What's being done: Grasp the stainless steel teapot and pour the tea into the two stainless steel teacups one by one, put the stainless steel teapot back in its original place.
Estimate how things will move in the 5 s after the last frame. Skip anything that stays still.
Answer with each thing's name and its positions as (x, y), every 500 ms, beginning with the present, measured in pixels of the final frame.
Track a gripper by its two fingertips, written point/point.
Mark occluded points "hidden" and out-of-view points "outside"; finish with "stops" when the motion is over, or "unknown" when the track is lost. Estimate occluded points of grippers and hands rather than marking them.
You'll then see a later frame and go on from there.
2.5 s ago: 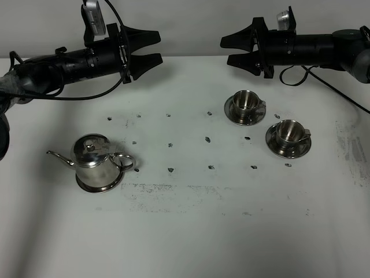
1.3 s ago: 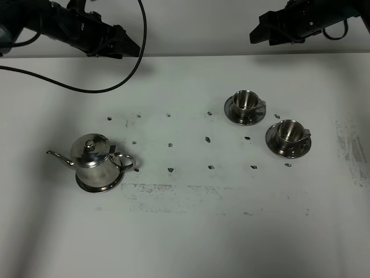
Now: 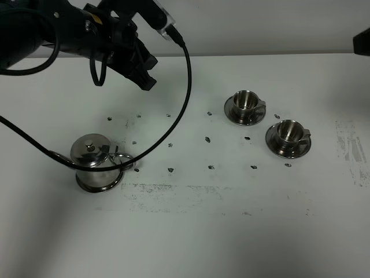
left gripper: (151, 86)/(154, 63) (146, 100)/(152, 79) (140, 106)/(147, 87) (140, 106)/(147, 88) (139, 107)/(147, 89) (139, 108)/(147, 89) (135, 125)/(143, 107) (130, 142)/(138, 125) (128, 161)/(137, 146) (128, 165)/(135, 153) (124, 171)/(130, 159)

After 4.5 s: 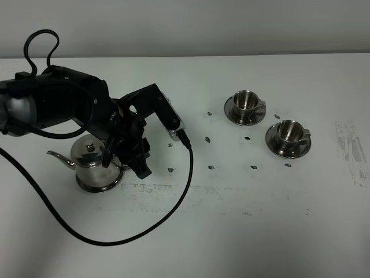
left gripper: (128, 166)/(135, 153) (124, 171)/(130, 159) (117, 179)/(124, 168) (110, 187)/(117, 177) (105, 191)/(113, 182) (110, 202)/(118, 192) (112, 201)/(119, 190) (108, 200)/(114, 190) (96, 202)/(102, 192) (86, 203)/(92, 193) (79, 202)/(85, 193)

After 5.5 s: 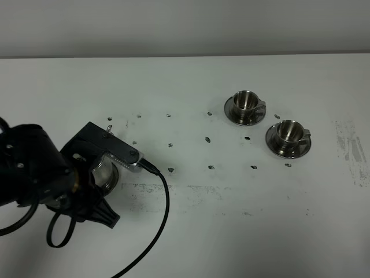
stainless steel teapot: (89, 165) (88, 165) (88, 165) (88, 165) (88, 165) (88, 165) (89, 164) (89, 164) (89, 163) (88, 162) (104, 151)
left gripper: (72, 202)/(78, 192) (50, 197)/(53, 176) (46, 192)/(49, 168) (65, 184)/(65, 166) (69, 185)/(66, 171) (73, 185)/(66, 175) (75, 186)/(68, 178) (76, 188)/(70, 182) (77, 188)/(72, 184) (76, 186)/(70, 182) (90, 174)/(84, 169)

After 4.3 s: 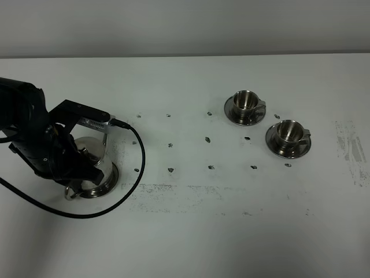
stainless steel teapot: (89, 163) (88, 159) (133, 137) (178, 115) (223, 93) (229, 104) (234, 111) (236, 113) (237, 114) (239, 114) (241, 114)
left gripper: (77, 188)/(72, 184) (75, 183)/(69, 178) (116, 158)/(111, 153) (156, 133)/(153, 128) (197, 108)/(195, 103) (201, 108)/(201, 103) (204, 109)/(205, 104) (205, 110)/(206, 105) (208, 110)/(208, 105) (211, 108)/(212, 103) (214, 106)/(214, 101)

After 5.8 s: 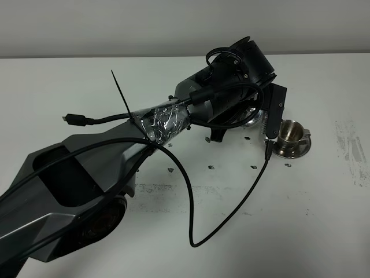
stainless steel teapot: (243, 113) (246, 113) (249, 113) (253, 113) (255, 113) (256, 114) (257, 114) (257, 115) (256, 114) stops
left gripper: (217, 104)/(218, 98) (220, 102)/(220, 97) (223, 101)/(223, 96) (226, 100)/(227, 95) (229, 100)/(229, 95) (229, 100)/(230, 95) (230, 101)/(231, 96) (231, 101)/(231, 96) (229, 99)/(230, 94) stops

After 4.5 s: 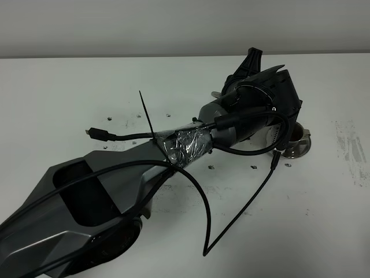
stainless steel teapot: (256, 114) (254, 112) (255, 112) (256, 114) (257, 116) (258, 116) (255, 118) (247, 138) (239, 152) (233, 147) (230, 136)
left gripper: (230, 98)/(230, 93) (228, 96)/(229, 91) (229, 96)/(230, 90) (230, 97)/(231, 92) (231, 102)/(231, 96) (229, 107)/(230, 102) (225, 118)/(225, 113) (217, 142)/(216, 137) (210, 160)/(208, 154) (205, 156)/(203, 151) (202, 144)/(200, 139)

